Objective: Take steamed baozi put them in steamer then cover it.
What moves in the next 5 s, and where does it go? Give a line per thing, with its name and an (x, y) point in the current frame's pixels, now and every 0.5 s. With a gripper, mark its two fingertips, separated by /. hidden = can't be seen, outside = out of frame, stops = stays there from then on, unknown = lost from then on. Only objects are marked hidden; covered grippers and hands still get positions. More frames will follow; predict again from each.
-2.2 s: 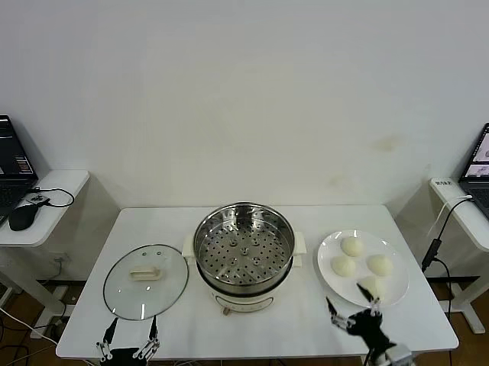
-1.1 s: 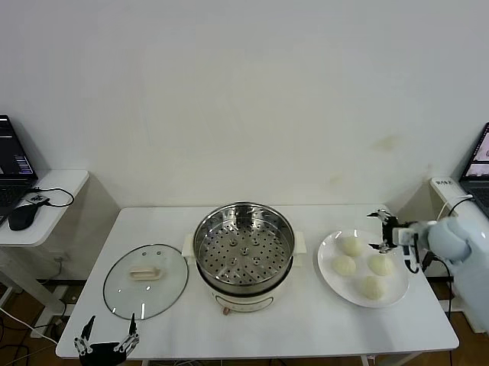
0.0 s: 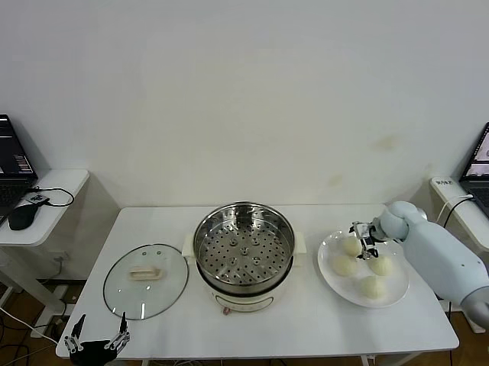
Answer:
white baozi: (352, 246) (352, 245) (354, 223) (311, 183) (254, 204) (243, 218) (238, 225) stops
left gripper: (85, 313)/(125, 311) (85, 313)/(125, 310) (86, 312)/(125, 309) (86, 307)/(125, 304) (81, 305)/(121, 301) (81, 303)/(121, 299) (80, 303)/(121, 299) (75, 304)/(119, 297) (70, 305)/(118, 296) (67, 306)/(114, 297) (64, 307)/(111, 299)
right gripper: (356, 257)/(349, 232) (355, 253)/(350, 235) (357, 233)/(351, 213) (315, 192)/(306, 172) (264, 210)/(247, 194) (254, 222)/(234, 209) (251, 227)/(228, 216) (273, 219)/(251, 201) (295, 217)/(274, 193) (317, 240)/(301, 214) (340, 262)/(328, 234)

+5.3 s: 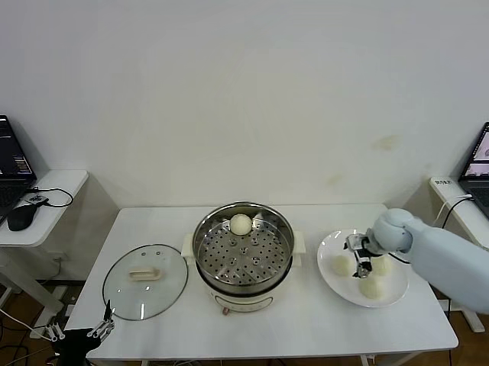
white baozi: (344, 265) (345, 260) (346, 255) (330, 241) (288, 211) (238, 235) (215, 243) stops
left gripper: (63, 308)/(109, 300) (63, 307)/(110, 298) (64, 306)/(110, 297) (65, 303)/(112, 295) (67, 297)/(114, 290) (63, 294)/(111, 287) (63, 294)/(110, 287) (63, 294)/(110, 287) (64, 291)/(112, 284) (70, 291)/(117, 285) (70, 294)/(118, 289)
right gripper: (353, 275)/(345, 247) (352, 270)/(344, 245) (350, 265)/(344, 243) (332, 250)/(327, 230) (290, 222)/(285, 199) (244, 245)/(237, 223) (220, 252)/(213, 231) (221, 255)/(212, 228) (225, 249)/(213, 217) (293, 239)/(276, 208) (360, 264)/(345, 233)

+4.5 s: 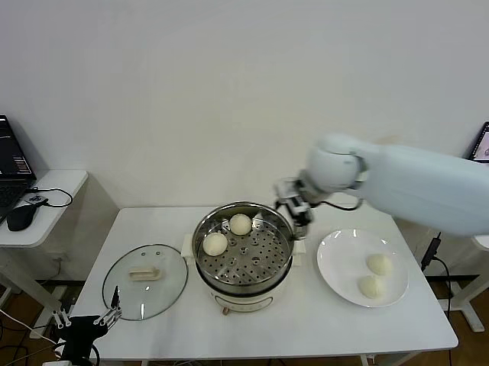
white baozi: (372, 287) (372, 287) (372, 287) (372, 287) (372, 287) (373, 284) (359, 250) (314, 205) (262, 226) (241, 254) (233, 265)
left gripper: (70, 291)/(117, 285) (70, 294)/(118, 289) (67, 298)/(115, 292) (63, 300)/(112, 294) (63, 300)/(111, 294) (63, 300)/(111, 292) (64, 296)/(112, 289) (64, 293)/(112, 287) (58, 294)/(107, 286) stops
right gripper: (293, 239)/(276, 208) (360, 264)/(345, 233) (387, 292)/(374, 262) (387, 303)/(376, 274) (378, 300)/(369, 271) (377, 294)/(371, 273) (363, 260)/(358, 239) (319, 216)/(314, 193) (272, 235)/(260, 212) (253, 258)/(235, 241) (247, 266)/(224, 252)

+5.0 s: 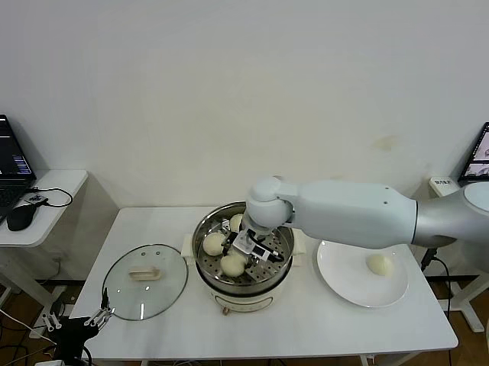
white baozi: (380, 265) (380, 265) (380, 265) (380, 265) (380, 265) (380, 265) (380, 265) (379, 259) (365, 232) (311, 207) (266, 227)
right gripper: (247, 266)/(224, 252) (282, 258)/(263, 239) (318, 250)/(302, 226) (353, 242)/(341, 213) (387, 264)/(380, 236) (390, 275)/(384, 248) (385, 276)/(381, 249) (383, 269)/(380, 249) (369, 242)/(366, 221) (316, 218)/(312, 195) (272, 237)/(264, 215)

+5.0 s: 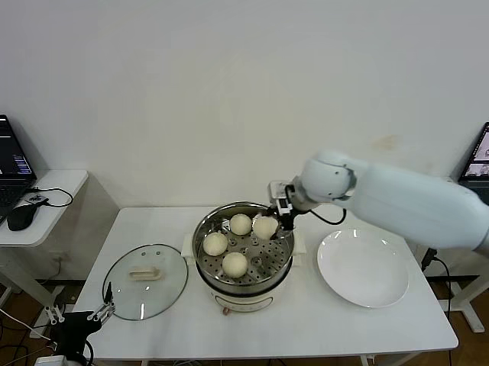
white baozi: (266, 227) (259, 240) stops
left gripper: (63, 287)/(110, 281) (62, 287)/(109, 280) (62, 286)/(110, 279) (61, 287)/(108, 280) (66, 283)/(110, 281) (86, 274)/(116, 288) (119, 274)/(133, 293) (131, 264)/(140, 283) (135, 252)/(142, 273) (136, 246)/(143, 272) (141, 249)/(144, 269)
right gripper: (272, 237)/(264, 215) (266, 249)/(258, 227) (266, 249)/(258, 221) (260, 237)/(262, 205) (270, 226)/(287, 199) (322, 233)/(352, 219) (363, 237)/(399, 228) (377, 246)/(415, 239) (379, 253)/(416, 246) (380, 259)/(417, 252) (379, 261)/(416, 254)

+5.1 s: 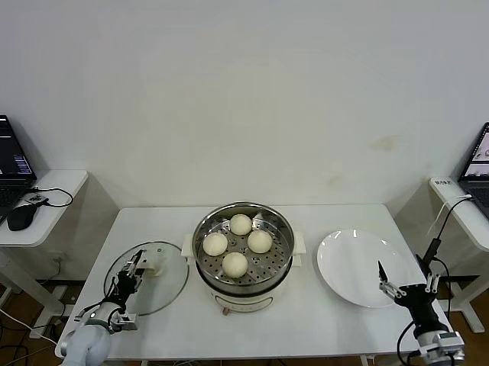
glass lid with cream handle: (147, 278) (145, 276) (128, 270) (126, 254) (147, 246) (183, 242) (216, 239) (233, 240) (238, 241) (241, 242) (243, 244)
left gripper: (142, 249)/(144, 268) (143, 253)/(143, 264) (118, 246)/(119, 257) (119, 226)/(120, 238) (142, 216)/(142, 229) (179, 212)/(180, 224) (213, 209)/(214, 221) (230, 210)/(230, 222) (236, 210)/(236, 223) (239, 211)/(239, 224) (242, 212)/(242, 225)
right gripper: (378, 261)/(416, 254) (376, 261)/(413, 254) (370, 257)/(407, 249) (361, 260)/(396, 252) (353, 264)/(387, 255) (346, 268)/(379, 260) (340, 273)/(372, 264) (339, 277)/(370, 268) (338, 279)/(369, 269) stops

